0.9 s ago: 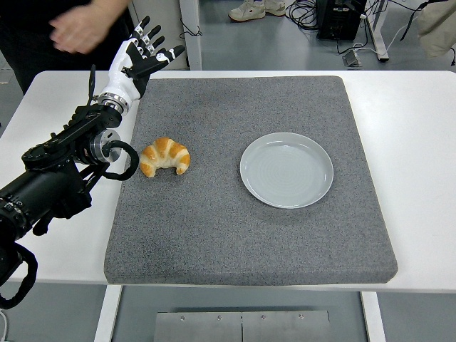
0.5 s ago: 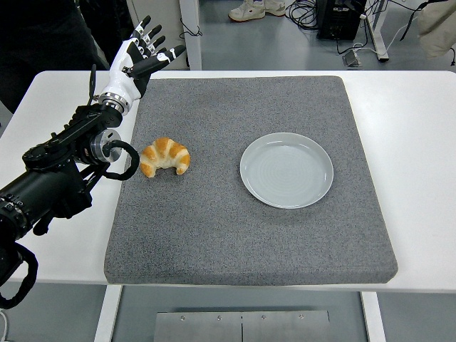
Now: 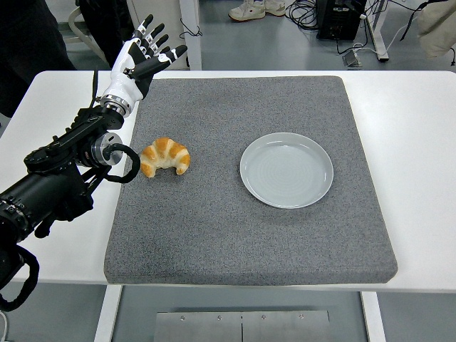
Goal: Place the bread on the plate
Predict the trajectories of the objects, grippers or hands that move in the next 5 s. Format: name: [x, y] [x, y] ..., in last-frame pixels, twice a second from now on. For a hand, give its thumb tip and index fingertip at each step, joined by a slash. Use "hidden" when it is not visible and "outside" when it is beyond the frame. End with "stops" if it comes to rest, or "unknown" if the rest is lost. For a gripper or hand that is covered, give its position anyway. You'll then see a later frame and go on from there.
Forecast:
croissant: [165, 156] [165, 156] [165, 156] [165, 156] [165, 156] [165, 156] [165, 156] [165, 156] [166, 154] [167, 139] [162, 88]
black and white robot hand: [186, 47]/[151, 16] [182, 42]/[146, 12] [190, 25]/[164, 1] [170, 93]/[155, 45] [156, 142]/[162, 88] [154, 172]/[171, 115] [164, 174]/[180, 117] [170, 171]/[184, 114] [174, 166]/[179, 131] [175, 151]/[179, 120] [171, 101]/[176, 66]

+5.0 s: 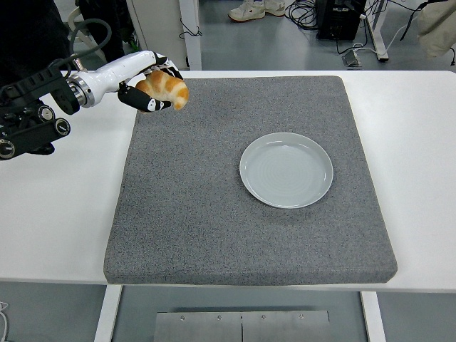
croissant: [162, 90] [174, 26] [269, 64] [288, 125] [270, 144] [264, 150] [262, 149] [263, 146] [265, 149] stops
black and white robot hand: [170, 104]/[175, 69] [183, 43]/[190, 3] [274, 80]/[287, 38] [291, 138]/[306, 101] [274, 158]/[286, 123] [268, 163]/[279, 130] [267, 163]/[276, 129] [268, 159]/[283, 123] [267, 163]/[286, 112] [271, 156]/[288, 96] [288, 124]/[293, 61]

